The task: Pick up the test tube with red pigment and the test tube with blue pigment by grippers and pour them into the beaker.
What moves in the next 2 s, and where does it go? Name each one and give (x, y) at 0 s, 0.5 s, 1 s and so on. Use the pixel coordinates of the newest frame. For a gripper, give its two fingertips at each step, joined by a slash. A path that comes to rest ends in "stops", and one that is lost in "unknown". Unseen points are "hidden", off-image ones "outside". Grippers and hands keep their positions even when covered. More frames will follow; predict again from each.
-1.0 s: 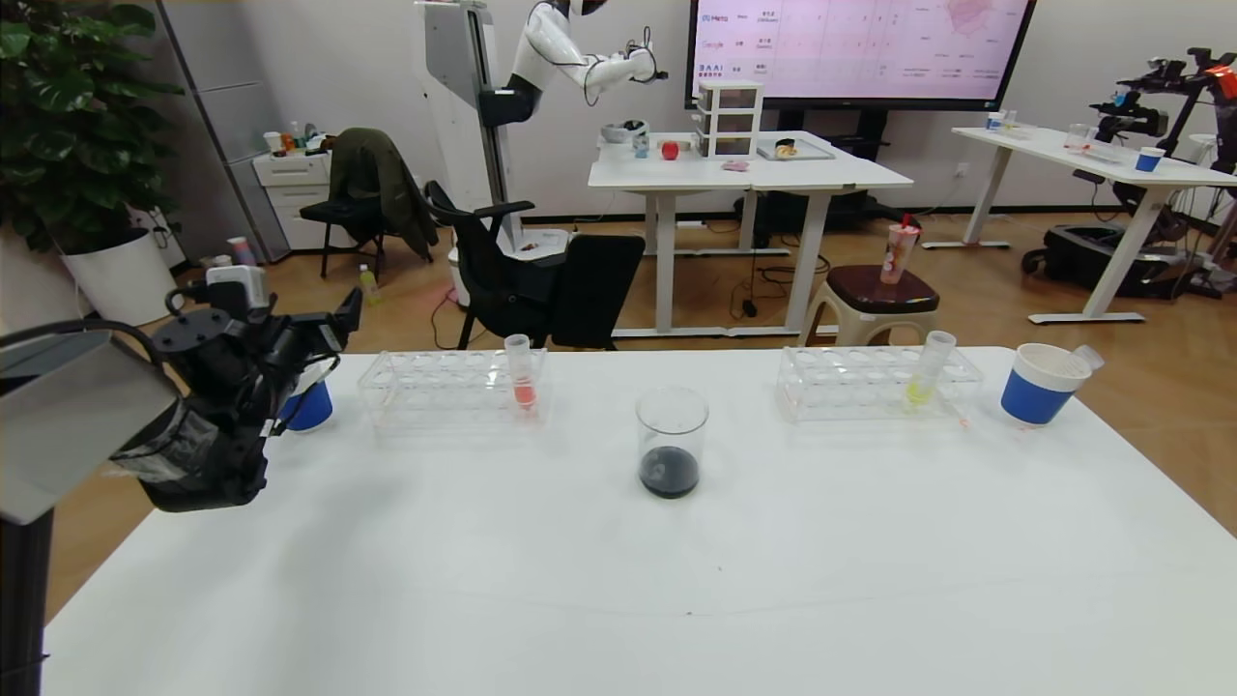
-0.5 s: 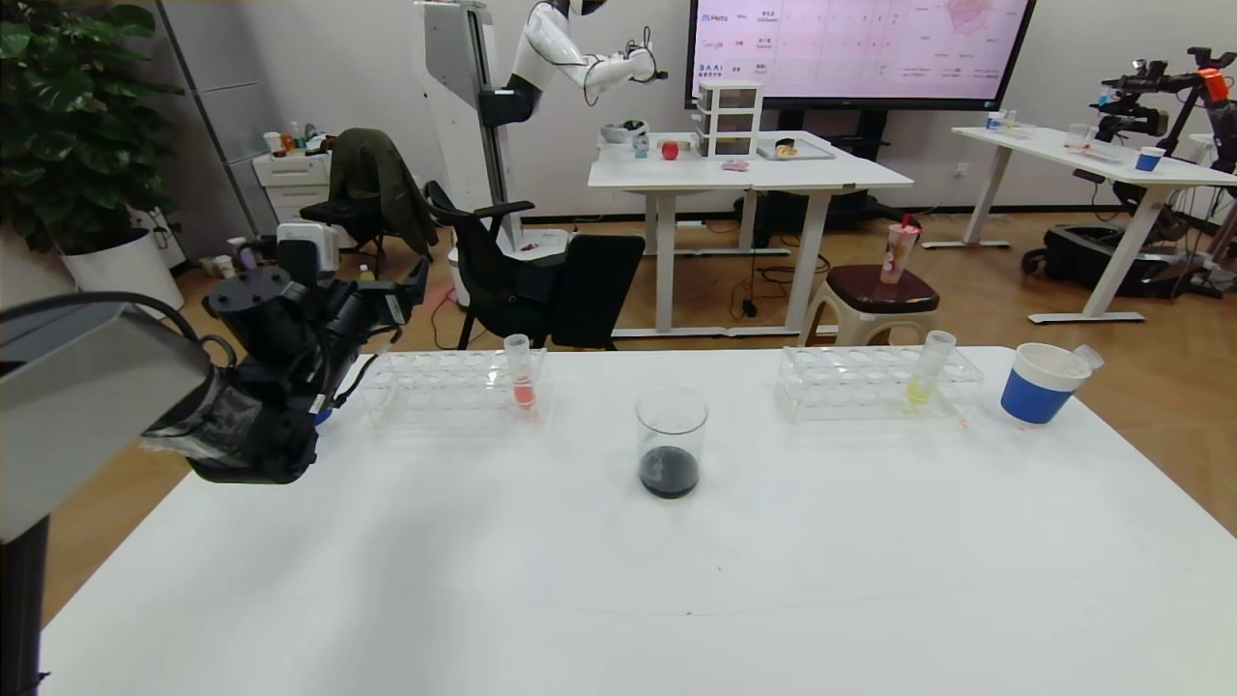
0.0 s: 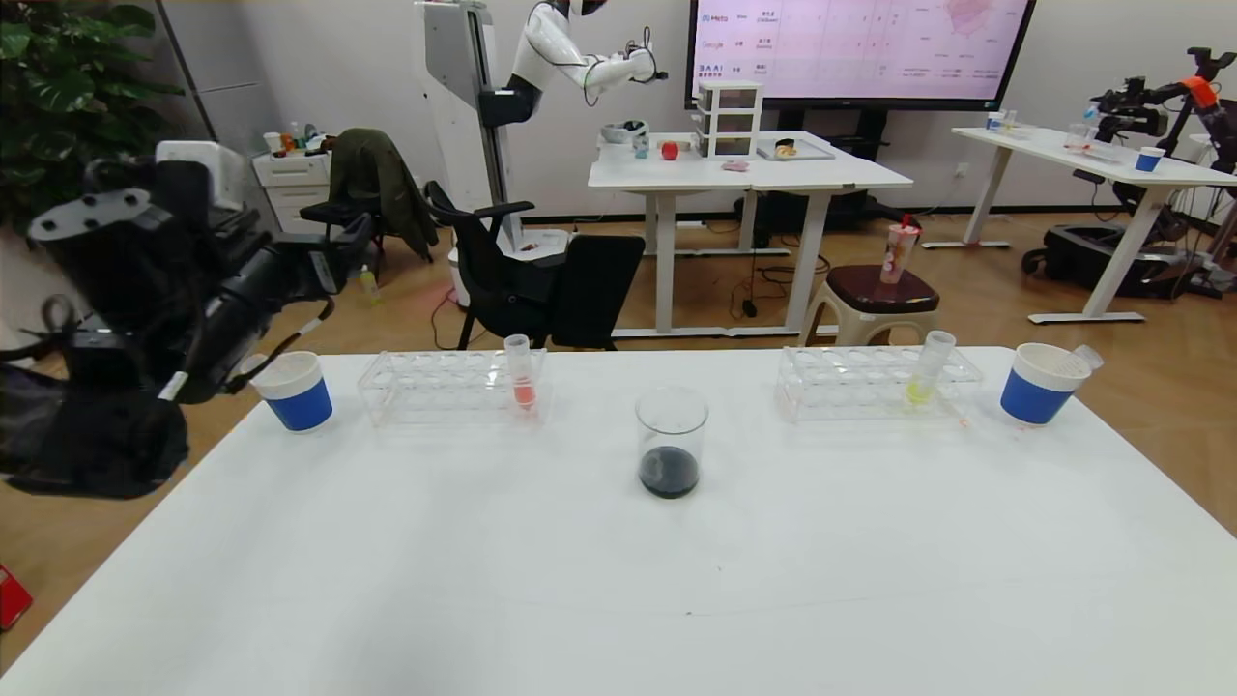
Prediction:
robot's left gripper: (271, 221)/(371, 222) (58, 258)/(217, 268) outside outside outside

